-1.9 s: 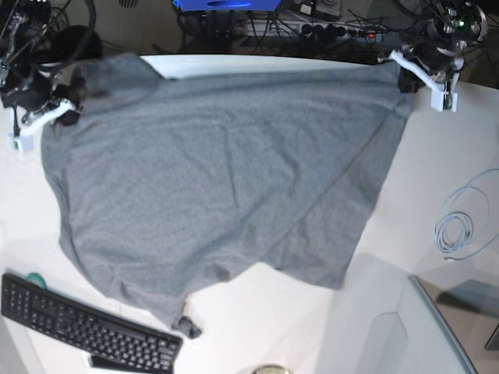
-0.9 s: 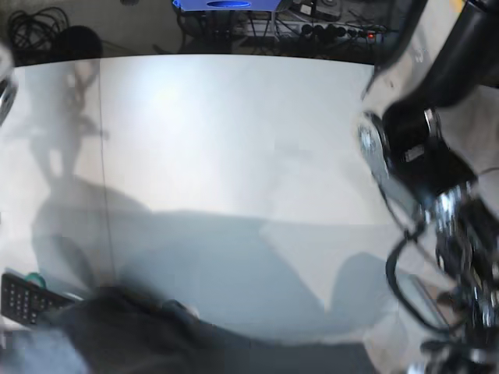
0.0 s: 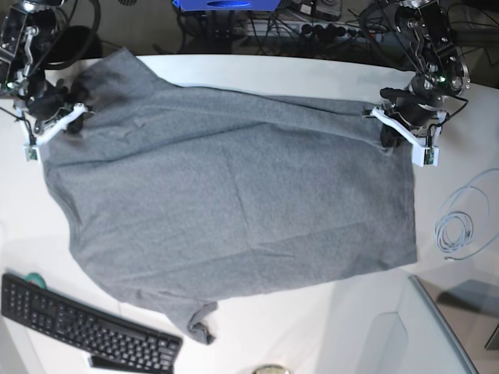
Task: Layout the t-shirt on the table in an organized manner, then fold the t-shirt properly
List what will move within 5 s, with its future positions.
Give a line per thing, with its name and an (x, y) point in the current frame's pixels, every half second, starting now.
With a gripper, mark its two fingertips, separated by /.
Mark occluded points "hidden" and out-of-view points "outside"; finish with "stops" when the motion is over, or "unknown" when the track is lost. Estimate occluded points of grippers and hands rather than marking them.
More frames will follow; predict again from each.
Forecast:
grey t-shirt: (223, 192) (221, 187) (223, 182) (224, 182) (225, 182) (222, 185) (216, 188) stops
robot's left gripper: (387, 144)/(386, 144) (389, 110)/(388, 110) (406, 97)/(397, 96) (464, 101)/(441, 102) (389, 185)/(389, 185) (377, 210)/(377, 210) (344, 242)/(344, 242) (404, 254)/(404, 254) (457, 132)/(450, 134) (435, 134)/(417, 142) (408, 137)/(386, 146)
robot's right gripper: (74, 134)/(74, 134) (62, 117)/(61, 117) (58, 111)/(46, 107) (29, 139)/(15, 132) (59, 186)/(59, 186) (57, 187)/(57, 187) (65, 167)/(65, 167) (63, 181)/(62, 181) (65, 156)/(64, 156) (72, 152)/(72, 152) (72, 152)/(71, 152)

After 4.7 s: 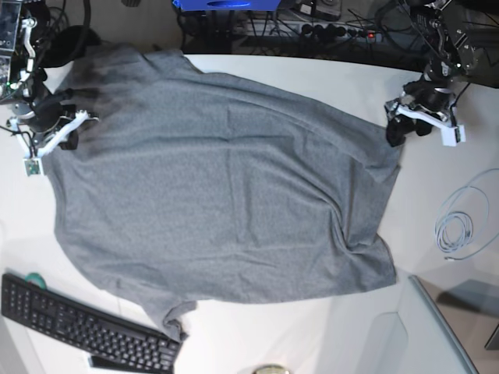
grey t-shirt: (215, 189) (215, 189) (216, 188) (216, 187) (218, 186) (219, 185) (222, 181) (227, 177) (231, 172) (232, 169) (226, 185)
robot's left gripper: (417, 135)/(393, 143) (406, 141)/(385, 150) (401, 137)/(400, 137) (400, 128)/(399, 128) (401, 123)/(400, 123) (405, 116)/(404, 116) (419, 87)/(418, 87) (421, 76)/(419, 76) (421, 50)/(420, 50) (426, 48)/(424, 48) (423, 96)/(422, 96)
robot's right gripper: (72, 152)/(72, 152) (72, 151)/(72, 151) (57, 130)/(45, 126) (76, 90)/(54, 86) (86, 83)/(64, 81) (88, 76)/(88, 76) (78, 76)/(78, 76) (71, 79)/(70, 79) (66, 78)/(66, 78) (68, 79)/(67, 79) (61, 131)/(60, 131)

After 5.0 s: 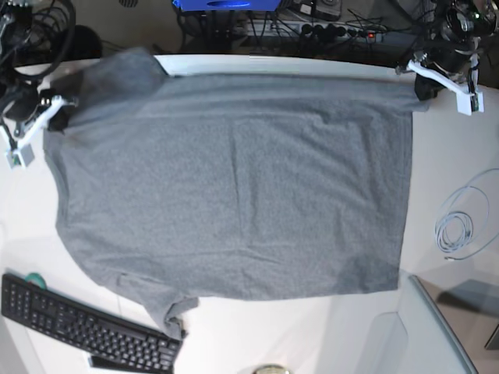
grey t-shirt: (226, 185) (225, 201) (226, 206) (226, 210) stops
robot's left gripper: (423, 96)/(422, 96) (414, 135)/(412, 136) (412, 152)/(411, 152) (413, 164)/(412, 165) (387, 172)/(386, 173) (406, 178)/(382, 183) (474, 109)/(447, 126) (478, 90)/(464, 97) (477, 90)/(464, 98) (476, 91)/(462, 98) (469, 82)/(456, 90)
robot's right gripper: (61, 131)/(60, 131) (77, 162)/(76, 162) (76, 170)/(75, 170) (73, 187)/(72, 187) (80, 185)/(79, 185) (77, 199)/(56, 198) (85, 132)/(64, 125) (111, 125)/(93, 116) (98, 115)/(97, 115) (106, 119)/(85, 111) (105, 123)/(91, 116)

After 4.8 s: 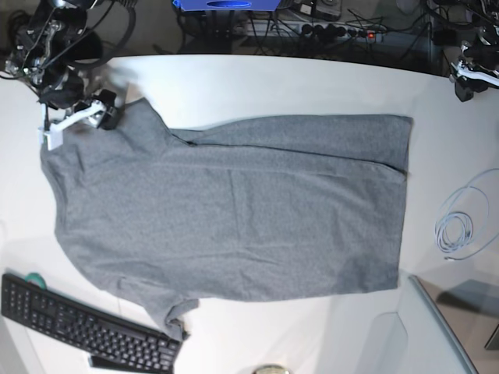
grey t-shirt: (225, 211) (226, 212) (228, 213) (228, 213) (227, 213) (226, 213) (226, 213) (227, 213) (233, 208) (237, 202) (238, 197)
robot's left gripper: (475, 90)/(462, 98) (468, 83)/(456, 91) (443, 93)/(429, 98) (435, 92)/(420, 97) (424, 105)/(410, 112) (411, 117)/(397, 123) (406, 127)/(394, 134) (397, 130)/(396, 131) (411, 123)/(410, 124) (419, 119)/(417, 120) (417, 112)/(415, 112)
robot's right gripper: (108, 127)/(87, 116) (100, 113)/(100, 113) (96, 181)/(96, 181) (102, 229)/(89, 222) (93, 178)/(64, 174) (111, 119)/(84, 116) (110, 119)/(83, 115) (71, 126)/(58, 109) (62, 132)/(60, 129) (55, 126)/(54, 125) (68, 115)/(55, 94)

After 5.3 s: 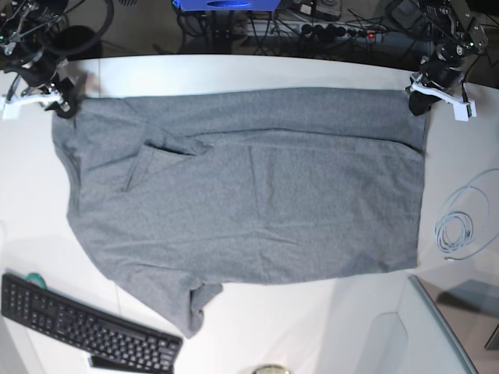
grey t-shirt: (239, 194) (239, 185) (239, 176) (239, 171) (239, 173) (241, 174) (244, 171) (248, 169) (250, 168) (249, 168) (238, 168)
robot's left gripper: (417, 113)/(415, 113) (423, 119)/(421, 119) (440, 114)/(438, 114) (422, 101)/(421, 101) (421, 124)/(419, 125) (422, 112)/(420, 113) (424, 106)/(422, 107) (450, 103)/(424, 112) (484, 122)/(482, 123) (416, 134)/(416, 134) (404, 118)/(404, 118)
robot's right gripper: (64, 118)/(59, 110) (51, 130)/(50, 128) (49, 119)/(48, 118) (56, 98)/(56, 96) (56, 94)/(55, 93) (62, 79)/(61, 78) (66, 87)/(57, 75) (44, 116)/(33, 102) (60, 186)/(45, 179) (100, 209)/(100, 208) (71, 200)/(71, 200)

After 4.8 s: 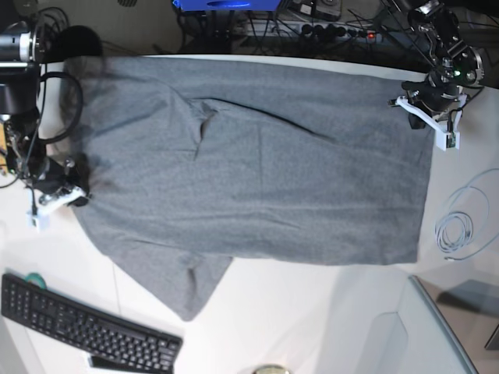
grey t-shirt: (243, 168) (230, 168) (230, 168) (230, 168) (232, 168) (233, 167) (234, 166) (235, 165) (239, 162) (244, 157) (247, 154)
robot's left gripper: (413, 125)/(413, 125) (396, 121)/(396, 121) (444, 139)/(444, 139) (452, 121)/(452, 121) (452, 141)/(452, 141) (429, 202)/(419, 204) (427, 211)/(391, 222) (393, 219)/(393, 219) (414, 224)/(413, 224) (413, 177)/(412, 177) (415, 179)/(414, 179)
robot's right gripper: (81, 204)/(81, 203) (65, 198)/(65, 197) (51, 244)/(39, 237) (73, 229)/(47, 220) (70, 232)/(69, 232) (83, 223)/(82, 223) (95, 213)/(94, 213) (96, 209)/(95, 209) (95, 209)/(94, 209) (101, 162)/(100, 162) (104, 226)/(79, 219)

